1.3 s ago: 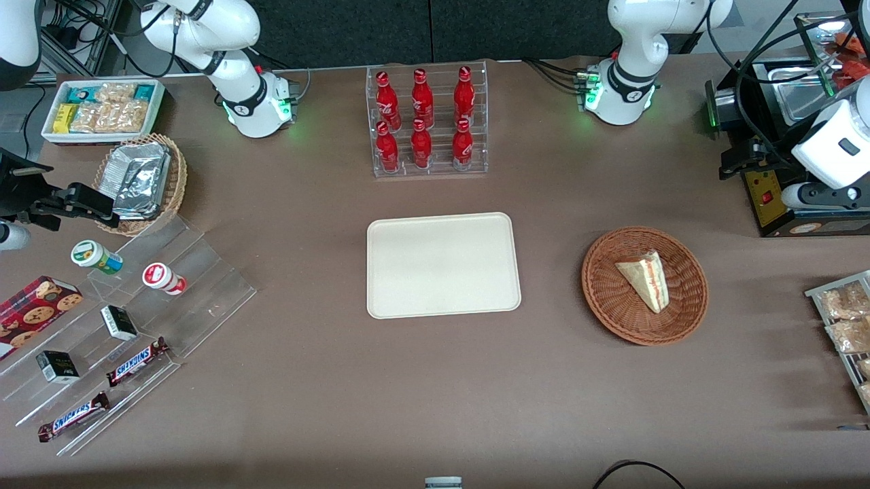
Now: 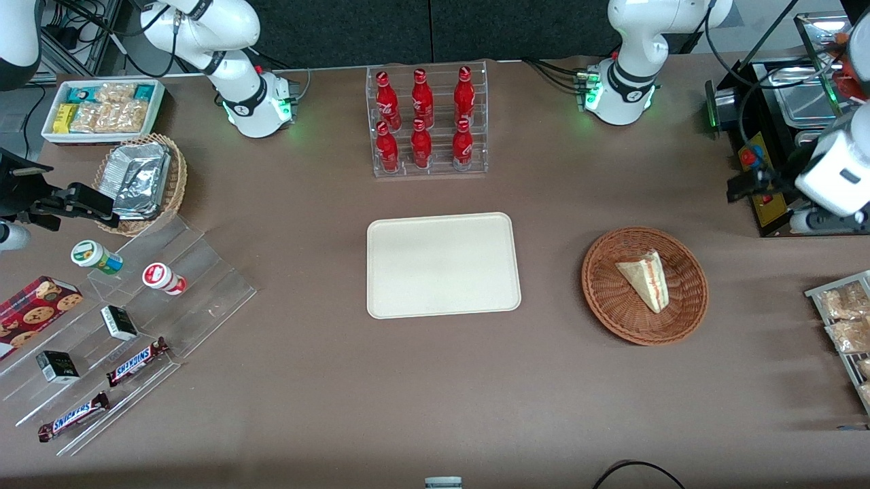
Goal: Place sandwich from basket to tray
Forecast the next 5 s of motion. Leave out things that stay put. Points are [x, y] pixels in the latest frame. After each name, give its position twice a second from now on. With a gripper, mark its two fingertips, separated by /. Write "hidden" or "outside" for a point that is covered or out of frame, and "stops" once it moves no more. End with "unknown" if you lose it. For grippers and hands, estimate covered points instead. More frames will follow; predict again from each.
gripper: [731, 195]/[786, 193] [707, 242]/[751, 230] [686, 260]/[722, 242] [675, 268]/[706, 247] [655, 273]/[685, 253] [647, 273]/[676, 254] [642, 272]/[670, 253] [640, 272]/[667, 254] [635, 272]/[662, 255] [634, 272]/[653, 260] [640, 268]/[647, 264]

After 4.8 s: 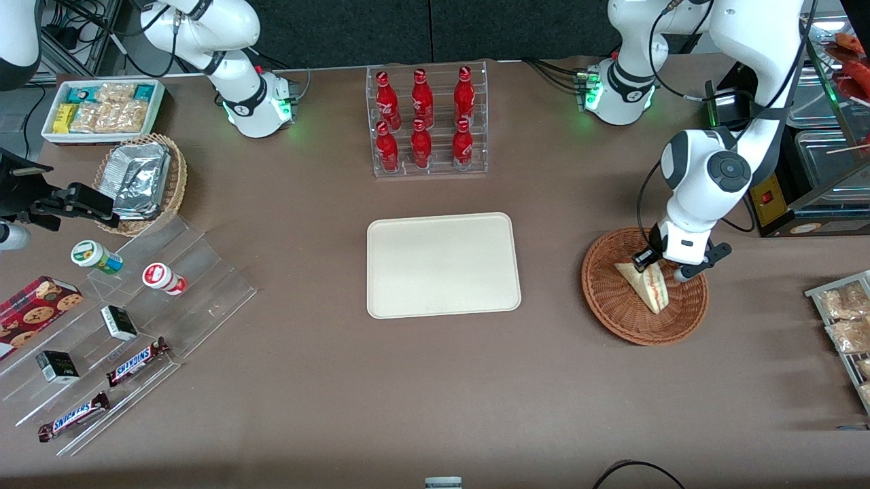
triangular sandwich: [646, 280] [646, 272] [636, 246] [556, 243] [483, 253] [451, 257] [440, 259] stops
gripper: [638, 270]/[647, 264] [642, 257]/[647, 255] [634, 232]/[641, 229] [554, 220]/[561, 218] [475, 232]/[481, 231] [441, 236]/[447, 236] [436, 240]/[442, 239] [437, 243]/[443, 242] [426, 242]/[453, 237] [437, 223]/[476, 213] [501, 218]/[543, 201]

